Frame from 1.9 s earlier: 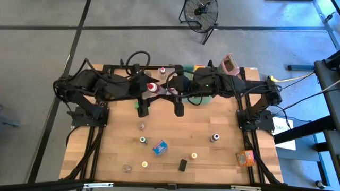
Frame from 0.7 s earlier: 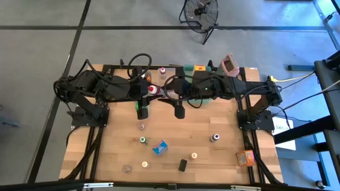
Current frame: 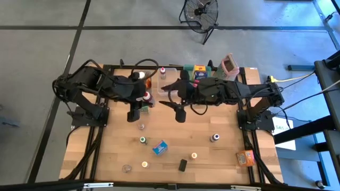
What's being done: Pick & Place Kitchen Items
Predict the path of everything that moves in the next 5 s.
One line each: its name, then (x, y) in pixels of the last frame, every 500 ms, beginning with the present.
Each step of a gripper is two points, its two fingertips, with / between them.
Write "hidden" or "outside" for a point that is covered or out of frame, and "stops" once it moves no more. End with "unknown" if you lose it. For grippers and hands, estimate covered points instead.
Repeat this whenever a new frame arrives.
dark red sauce bottle with white and red cap: (149, 99) (154, 102) (156, 102) (157, 102) (158, 102) (158, 101) (159, 101) (163, 98) (197, 88) (231, 83) (220, 80)
robot's left gripper: (152, 99)/(152, 104) (157, 102)/(157, 108) (158, 101)/(158, 106) (159, 101)/(159, 107) (161, 101)/(160, 106) (162, 100)/(161, 105) (162, 100)/(161, 106) (163, 94)/(163, 103) (157, 90)/(157, 99) (157, 87)/(157, 96) (156, 86)/(157, 95)
robot's right gripper: (159, 102)/(161, 89) (157, 103)/(159, 90) (155, 105)/(156, 92) (153, 104)/(155, 92) (153, 103)/(155, 93) (154, 101)/(155, 93) (154, 101)/(155, 95) (156, 99)/(157, 93) (185, 87)/(187, 81) (231, 78)/(233, 74) (216, 91)/(217, 87)

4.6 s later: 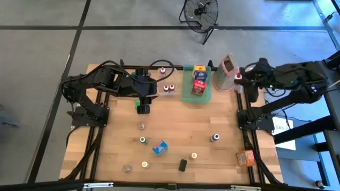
dark red sauce bottle with white and red cap: (238, 83) (216, 80) (194, 77) (178, 72) (173, 69) (171, 69) (168, 71) (163, 73) (162, 77) (165, 77) (169, 76)
robot's left gripper: (157, 87)/(157, 96) (156, 86)/(157, 95) (149, 84)/(150, 92) stops
robot's right gripper: (233, 80)/(235, 76) (212, 91)/(212, 86) (189, 77)/(190, 73) (175, 71)/(176, 68) (172, 62)/(174, 60) (169, 67)/(171, 65) (166, 66)/(168, 63) (159, 71)/(161, 68) (159, 75)/(160, 72) (165, 72)/(167, 69) (169, 73)/(171, 71)

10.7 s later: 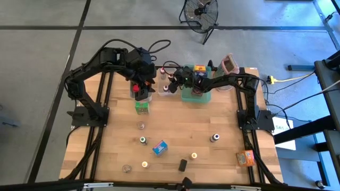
robot's left gripper: (154, 84)/(154, 92) (154, 84)/(154, 92) (154, 84)/(154, 92) (154, 84)/(154, 92) (154, 84)/(154, 92) (154, 84)/(154, 91) (147, 92)/(148, 99) (140, 116)/(140, 123) (142, 111)/(141, 119) stops
robot's right gripper: (169, 77)/(172, 75) (168, 78)/(171, 75) (168, 78)/(171, 74) (167, 78)/(171, 74) (166, 76)/(170, 72) (170, 76)/(172, 70) (204, 92)/(201, 85) (238, 117)/(228, 109) (230, 109)/(221, 101) (220, 103)/(213, 96) (209, 100)/(204, 93)

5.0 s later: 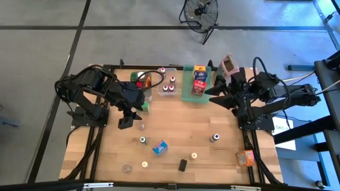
robot's left gripper: (142, 111)/(141, 119) (142, 111)/(141, 119) (142, 111)/(141, 119) (142, 111)/(141, 119) (144, 109)/(141, 118) (153, 96)/(153, 105) (142, 87)/(142, 94) (140, 96)/(139, 103) (140, 102)/(139, 108) (142, 102)/(142, 108) (142, 103)/(142, 110)
robot's right gripper: (209, 100)/(204, 93) (207, 92)/(204, 86) (202, 102)/(198, 96) (206, 122)/(200, 114) (214, 131)/(206, 123) (210, 123)/(203, 115) (205, 114)/(200, 106) (202, 109)/(198, 100) (201, 108)/(197, 100) stops

